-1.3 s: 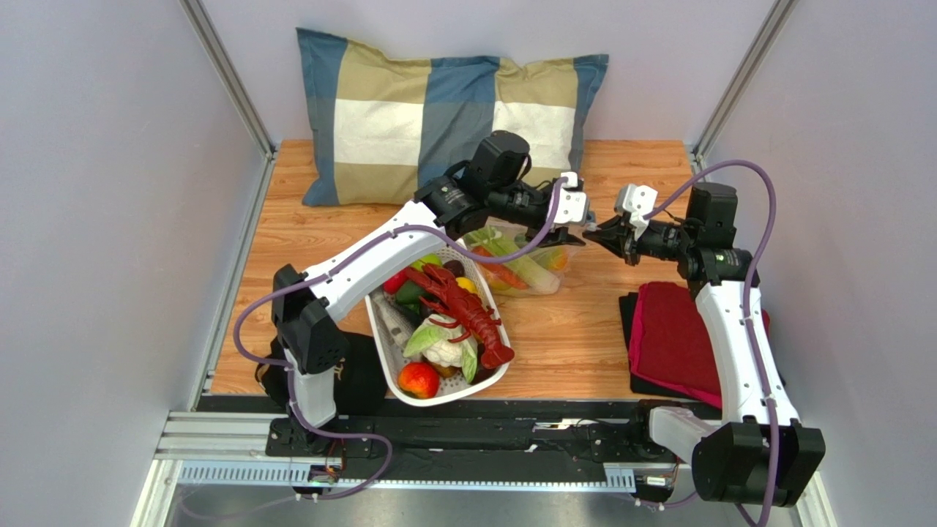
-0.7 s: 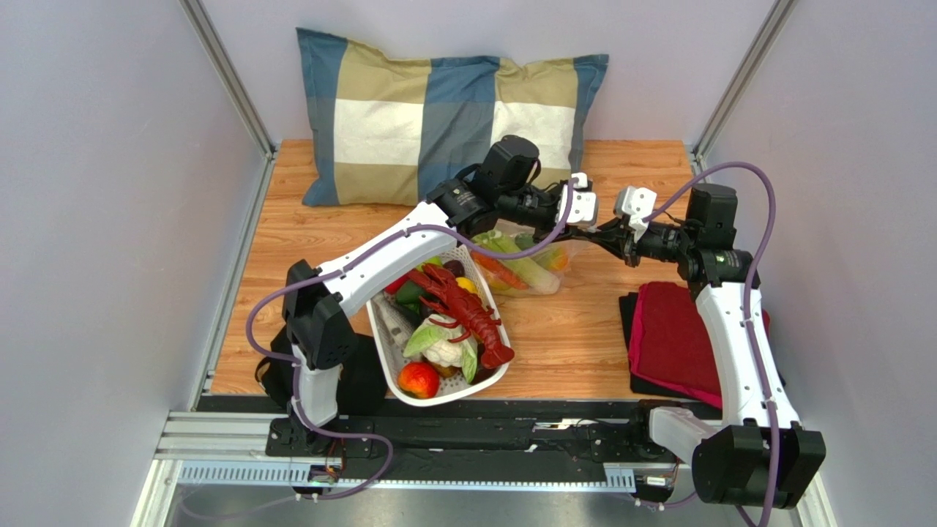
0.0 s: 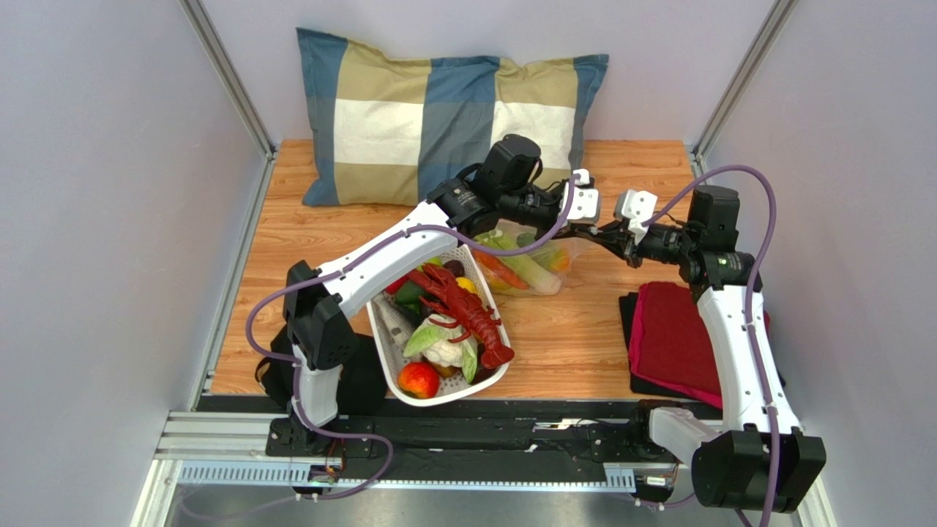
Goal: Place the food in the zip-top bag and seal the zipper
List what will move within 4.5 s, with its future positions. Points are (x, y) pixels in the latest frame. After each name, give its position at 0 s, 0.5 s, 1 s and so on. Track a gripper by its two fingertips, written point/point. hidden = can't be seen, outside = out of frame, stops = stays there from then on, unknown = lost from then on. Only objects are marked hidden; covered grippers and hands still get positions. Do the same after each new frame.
clear zip-top bag with vegetables: (524, 256) (524, 259) (524, 259) (526, 259) (529, 257) (529, 254) (528, 249) (526, 231) (523, 216) (523, 214)
robot's left gripper: (596, 236)/(596, 236) (587, 241)/(587, 241) (568, 239)/(568, 239) (537, 231)/(537, 231) (495, 221)/(495, 221) (464, 215)/(464, 216) (461, 206)/(461, 208) (464, 171)/(465, 174) (459, 152)/(465, 167) (426, 121)/(448, 156)
robot's right gripper: (584, 236)/(584, 236) (583, 244)/(583, 244) (585, 245)/(585, 245) (587, 244)/(587, 244) (591, 243)/(591, 243) (592, 242)/(592, 242) (589, 227)/(589, 227) (578, 186)/(578, 186) (565, 173)/(575, 155) (587, 163)/(609, 133)

